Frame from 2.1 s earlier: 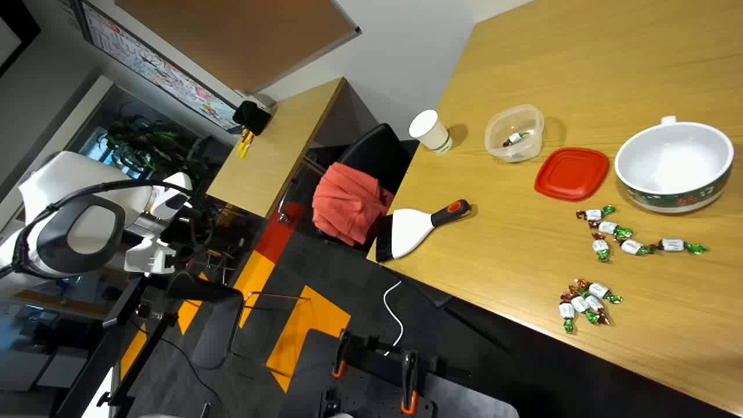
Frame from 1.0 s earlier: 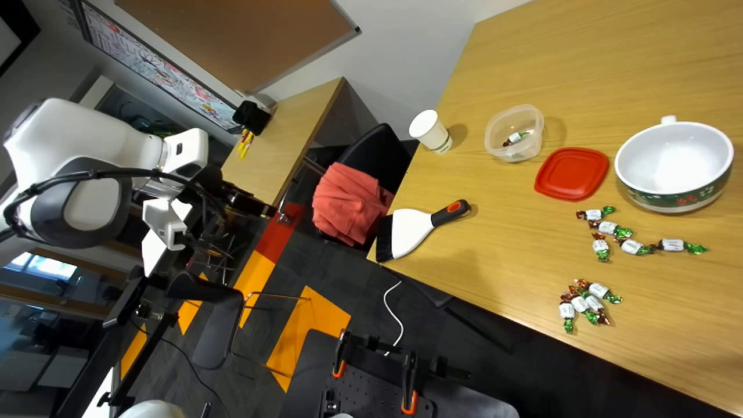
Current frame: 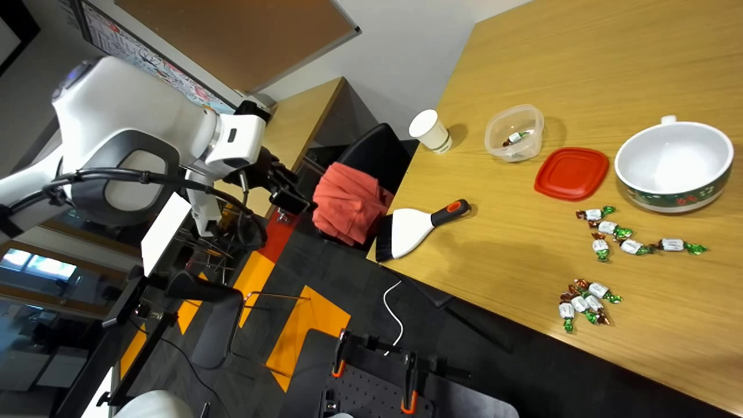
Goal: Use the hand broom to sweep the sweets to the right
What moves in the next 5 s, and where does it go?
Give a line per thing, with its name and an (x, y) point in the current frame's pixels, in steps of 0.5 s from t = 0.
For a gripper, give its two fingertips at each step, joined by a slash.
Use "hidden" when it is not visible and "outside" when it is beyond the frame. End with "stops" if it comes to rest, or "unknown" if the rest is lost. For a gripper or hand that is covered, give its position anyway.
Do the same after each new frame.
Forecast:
gripper: (315, 206)/(297, 180) (360, 211)/(345, 176) (395, 218)/(382, 182) (403, 222)/(391, 188) (405, 223)/(394, 189) (426, 222)/(414, 190) (444, 227)/(433, 196) (446, 227)/(437, 196) (450, 228)/(442, 197) stops

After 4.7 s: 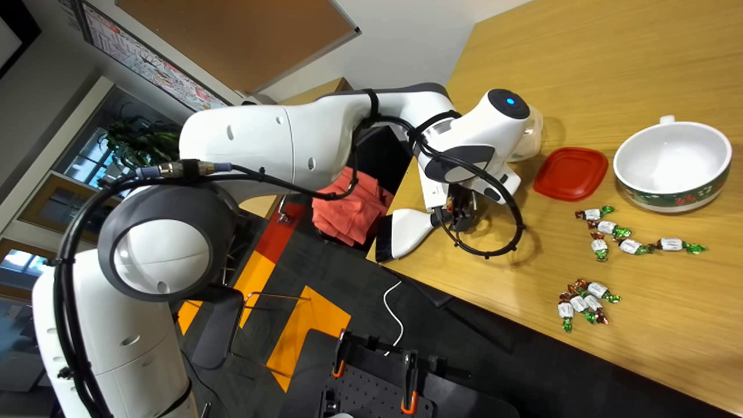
white hand broom with black handle: (420, 230) (420, 230) (420, 228) (421, 221) (422, 207) (421, 204) hidden hidden hidden hidden hidden
gripper: (453, 229)/(446, 198) (453, 228)/(446, 200) (449, 223)/(446, 211) (450, 216)/(447, 204) (447, 197)/(445, 183) (459, 201)/(458, 184) (506, 224)/(507, 203) (570, 252)/(575, 227) (604, 260)/(609, 234) (607, 261)/(613, 236) (664, 284)/(676, 257)

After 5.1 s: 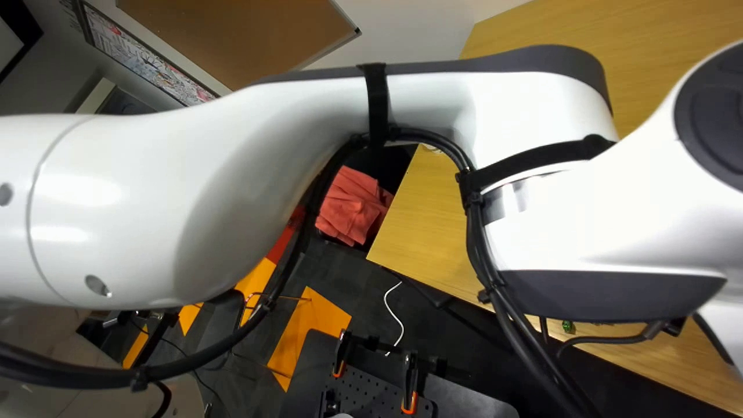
white hand broom with black handle: hidden hidden hidden (627, 254) (585, 243) (572, 272) (577, 294) (597, 305) (629, 322) (690, 345) (728, 350)
gripper: (674, 292)/(687, 264) outside outside outside (656, 279)/(678, 254) (612, 293)/(622, 268) (632, 310)/(637, 283) (648, 315)/(651, 287) (713, 343)/(709, 310) outside outside

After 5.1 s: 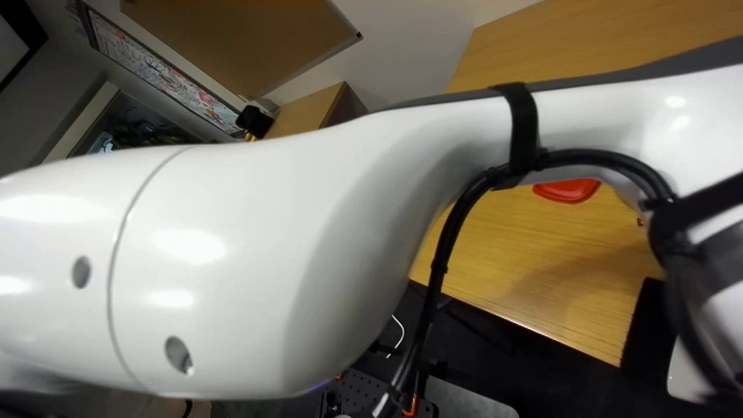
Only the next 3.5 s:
white hand broom with black handle: (734, 353) (740, 354) (726, 322) (647, 266) (583, 238) (533, 219) hidden hidden
green and brown wrapped sweet: hidden (707, 266) (695, 255) hidden (695, 255) stops
gripper: outside outside outside outside (646, 260)/(651, 234) (574, 231)/(579, 211) (527, 237)/(533, 220) (510, 252)/(521, 222)

